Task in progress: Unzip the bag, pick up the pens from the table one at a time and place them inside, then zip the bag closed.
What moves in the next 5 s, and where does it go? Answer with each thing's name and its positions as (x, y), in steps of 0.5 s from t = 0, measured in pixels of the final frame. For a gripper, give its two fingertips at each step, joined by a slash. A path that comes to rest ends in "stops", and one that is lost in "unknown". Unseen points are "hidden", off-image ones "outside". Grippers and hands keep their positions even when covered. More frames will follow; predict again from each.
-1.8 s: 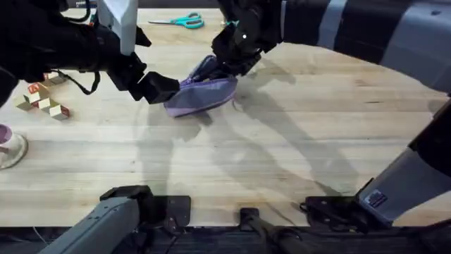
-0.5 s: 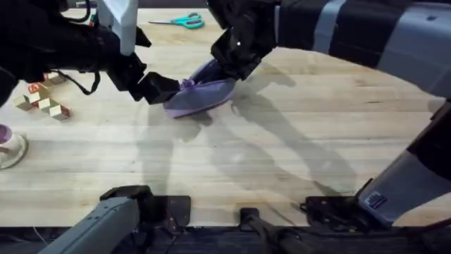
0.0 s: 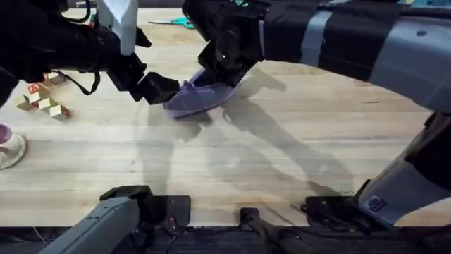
robot's left gripper: (150, 45)/(175, 79) (150, 45)/(175, 79) (150, 45)/(175, 79) (150, 45)/(175, 79) (150, 44)/(175, 78) (136, 40)/(164, 73) (142, 56)/(164, 92) (153, 78)/(173, 108) (159, 86)/(178, 115) stops
robot's right gripper: (215, 74)/(216, 74) (209, 75)/(209, 75) (200, 67)/(217, 82) (197, 62)/(223, 85) (198, 30)/(238, 39) (209, 18)/(251, 5) (215, 16)/(256, 2) (218, 26)/(258, 11) (207, 41)/(245, 25) (200, 51)/(237, 33) (199, 52)/(236, 34)

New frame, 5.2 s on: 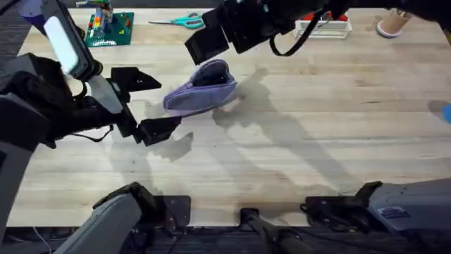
robot's right gripper: (199, 53)/(235, 35) (188, 71)/(219, 55) (176, 82)/(206, 71) (178, 77)/(205, 74) (173, 85)/(198, 85) (166, 85)/(190, 90) (163, 81)/(186, 88) (167, 67)/(188, 79) (166, 57)/(183, 73) (164, 49)/(179, 70) (165, 41)/(178, 64)

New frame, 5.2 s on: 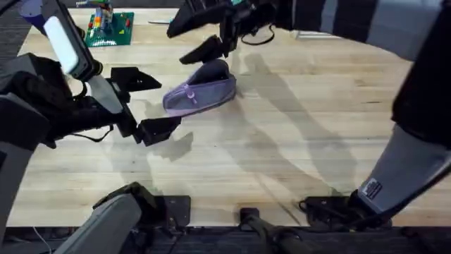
robot's left gripper: (159, 85)/(178, 114) (159, 85)/(178, 114) (159, 85)/(178, 114) (159, 85)/(178, 114) (148, 90)/(168, 120) (141, 90)/(162, 120) stops
robot's right gripper: (165, 33)/(178, 57) (160, 16)/(180, 36) (191, 43)/(222, 29) (189, 65)/(219, 43) (192, 71)/(222, 49) (182, 86)/(217, 67) (175, 87)/(215, 68) (176, 85)/(217, 66) (177, 88)/(216, 69) (172, 92)/(208, 74) (172, 99)/(206, 82)

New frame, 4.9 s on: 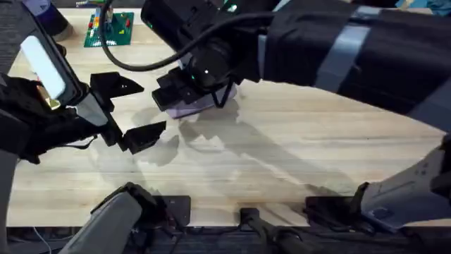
robot's right gripper: (172, 98)/(206, 81) (171, 100)/(204, 86) (174, 98)/(200, 87) (185, 94)/(193, 90) (187, 92)/(193, 90) (187, 90)/(192, 87) (189, 80)/(189, 80) stops

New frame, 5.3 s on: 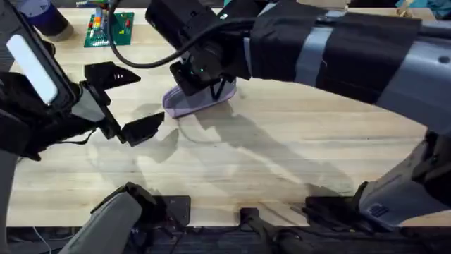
robot's left gripper: (138, 79)/(160, 111) (164, 80)/(178, 111) (170, 76)/(184, 104) (169, 79)/(183, 104) (169, 79)/(183, 104) (176, 92)/(176, 92) stops
robot's right gripper: (191, 78)/(191, 78) (191, 78)/(191, 78) (191, 78)/(191, 78) (191, 78)/(191, 78) (191, 78)/(191, 78) (191, 78)/(191, 78) (198, 73)/(198, 73) (236, 57)/(236, 57) (240, 59)/(240, 59) (244, 77)/(244, 77) (245, 80)/(268, 73)

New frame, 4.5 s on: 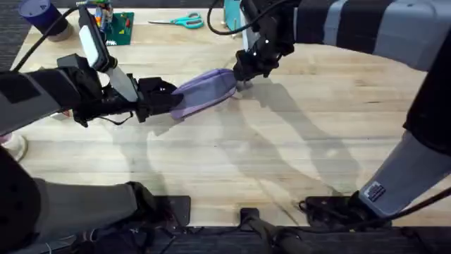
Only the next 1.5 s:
robot's left gripper: (179, 92)/(179, 93) (178, 93)/(178, 93) (177, 91)/(179, 94) (170, 80)/(184, 105)
robot's right gripper: (244, 77)/(244, 77) (245, 80)/(268, 73) (249, 63)/(279, 47) (250, 63)/(278, 47)

